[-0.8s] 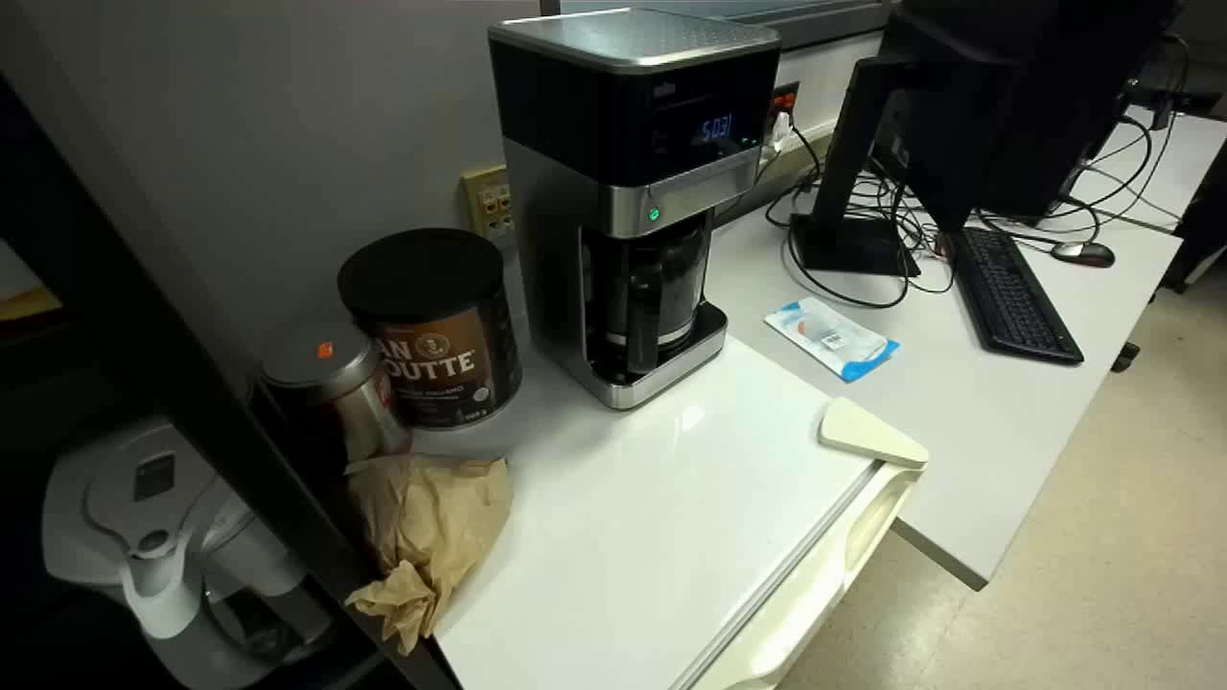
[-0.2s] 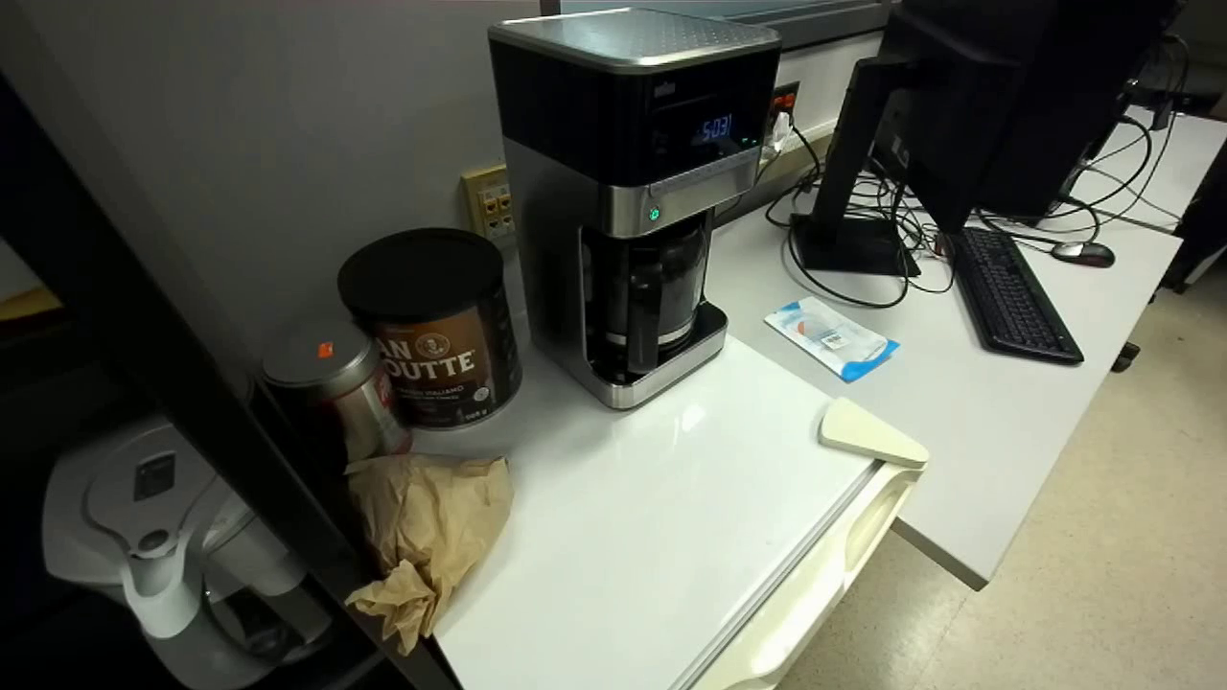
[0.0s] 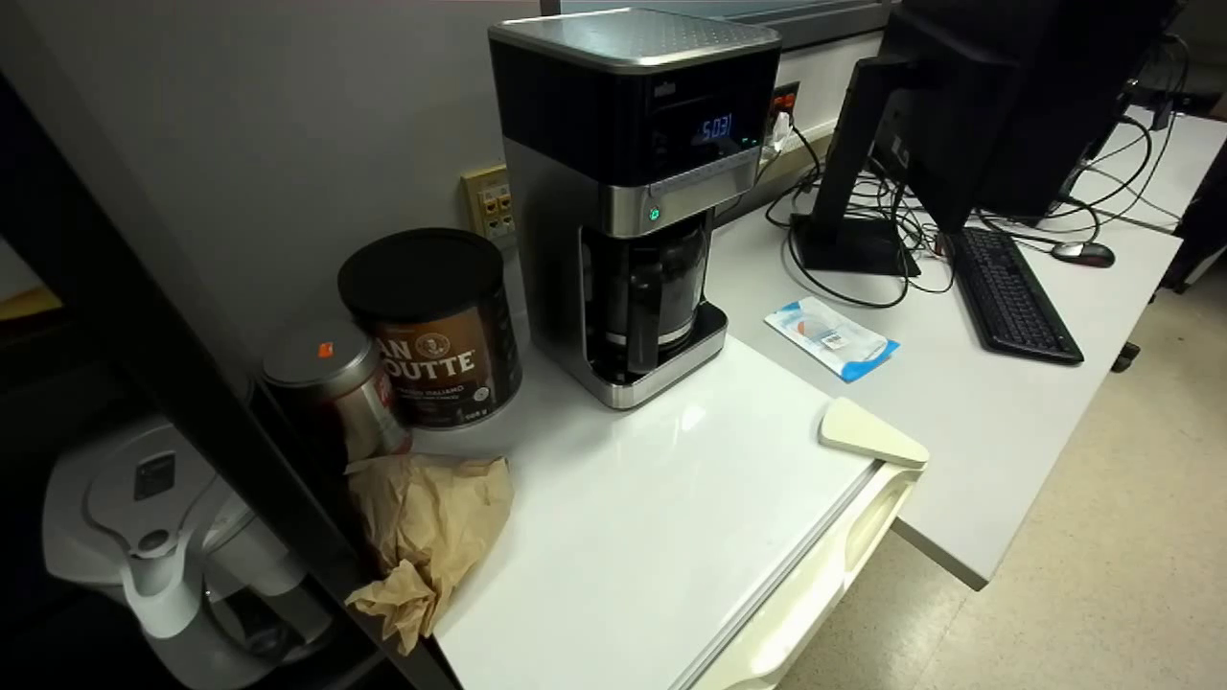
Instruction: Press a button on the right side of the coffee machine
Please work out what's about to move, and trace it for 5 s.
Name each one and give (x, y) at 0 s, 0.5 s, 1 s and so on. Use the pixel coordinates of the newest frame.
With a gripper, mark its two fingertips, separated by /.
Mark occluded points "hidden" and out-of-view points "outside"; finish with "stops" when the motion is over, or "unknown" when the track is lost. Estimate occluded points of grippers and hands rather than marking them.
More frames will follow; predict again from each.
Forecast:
gripper: outside outside outside outside/(1207, 49) (1014, 77)/(1014, 78) (917, 113)/(917, 114) (842, 144)/(842, 146) (790, 160)/(790, 161) (762, 160)/(762, 161) stops

